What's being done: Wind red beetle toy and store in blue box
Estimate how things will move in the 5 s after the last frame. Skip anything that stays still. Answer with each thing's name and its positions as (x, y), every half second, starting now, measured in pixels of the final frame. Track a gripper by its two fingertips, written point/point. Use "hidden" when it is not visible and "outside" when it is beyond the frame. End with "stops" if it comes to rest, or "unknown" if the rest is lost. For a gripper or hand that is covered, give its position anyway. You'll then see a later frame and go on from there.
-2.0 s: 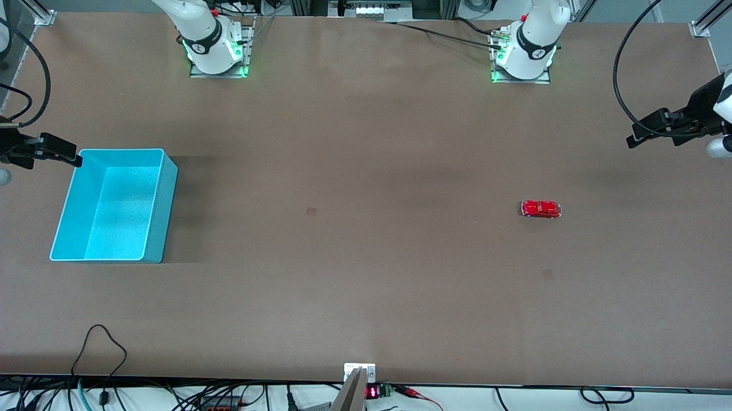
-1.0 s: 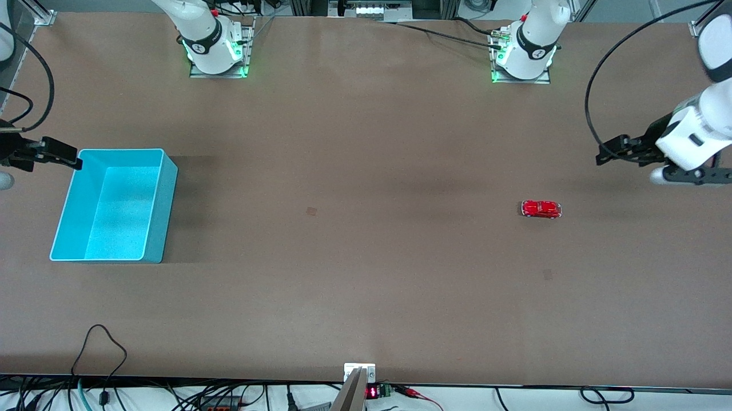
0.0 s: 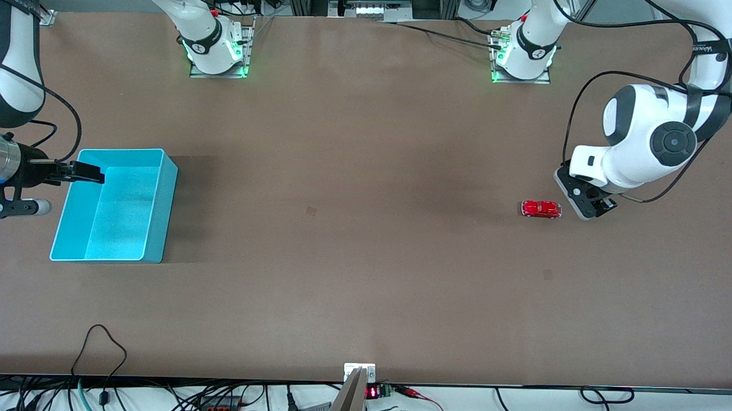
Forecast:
red beetle toy car: (541, 209) (541, 209) (541, 209) (541, 209) (541, 209) (541, 209) (541, 209) (542, 209) (553, 210) (586, 210) (600, 210)
robot's left gripper: (564, 178)/(583, 206) (553, 187)/(560, 216) (546, 191)/(551, 220) (547, 191)/(552, 218) (547, 196)/(551, 217) (545, 198)/(549, 218) (545, 202)/(547, 216) (545, 202)/(547, 216) (556, 203)/(558, 216) (589, 203)/(591, 217) (604, 198)/(607, 216)
robot's right gripper: (63, 181)/(102, 179) (63, 181)/(102, 179) (62, 182)/(101, 180) (62, 182)/(102, 180) (65, 181)/(104, 179) (69, 178)/(107, 176) (78, 168)/(115, 166) stops

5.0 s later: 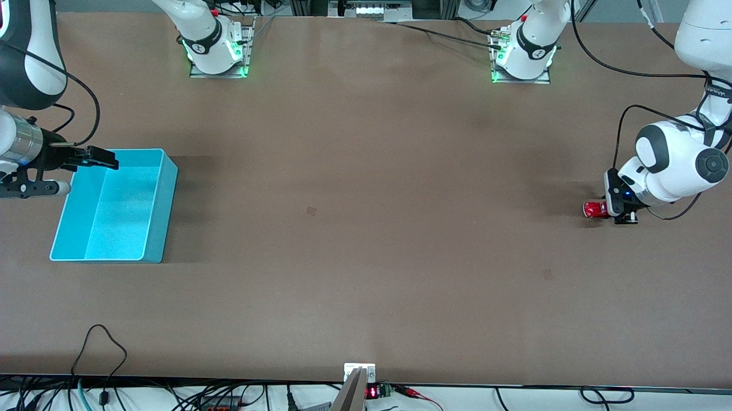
red beetle toy car: (603, 210) (523, 212) (426, 213) (277, 213) (200, 212) stops
robot's left gripper: (605, 199)/(607, 216) (620, 184)/(620, 216) (601, 188)/(605, 221) (590, 209)/(613, 240) (621, 220)/(661, 230) (654, 193)/(696, 189) (641, 174)/(685, 171) (643, 179)/(686, 175) (635, 168)/(678, 165) stops
robot's right gripper: (79, 168)/(116, 165) (79, 167)/(116, 166) (79, 167)/(116, 167) (79, 167)/(116, 167) (79, 167)/(116, 167) (98, 174)/(132, 173) (139, 196)/(171, 185) (168, 209)/(192, 186) (185, 217)/(196, 188) (196, 220)/(200, 192) (200, 222)/(203, 195)

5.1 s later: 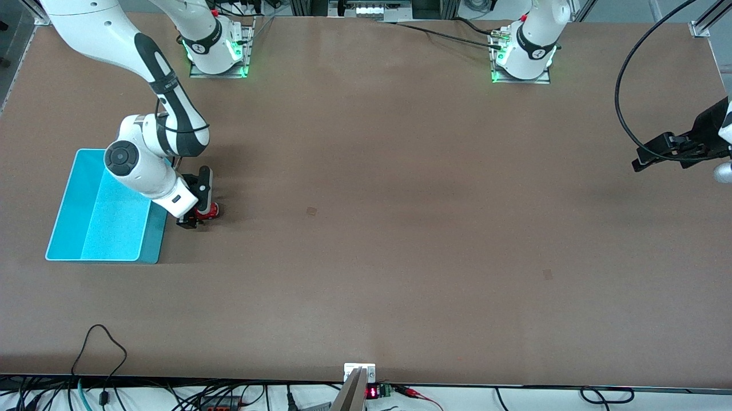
red beetle toy car: (200, 212) (198, 215) (185, 219) (145, 212) (100, 201) (112, 191) (126, 184) (134, 179) stops
robot's right gripper: (201, 221)/(203, 196) (199, 217)/(200, 204) (186, 225)/(193, 212) (133, 215)/(147, 205) (89, 200)/(105, 196) (105, 194)/(119, 194) (120, 184)/(133, 185) (126, 179)/(139, 180) (107, 184)/(137, 185) (68, 182)/(104, 181) (21, 158)/(66, 154)

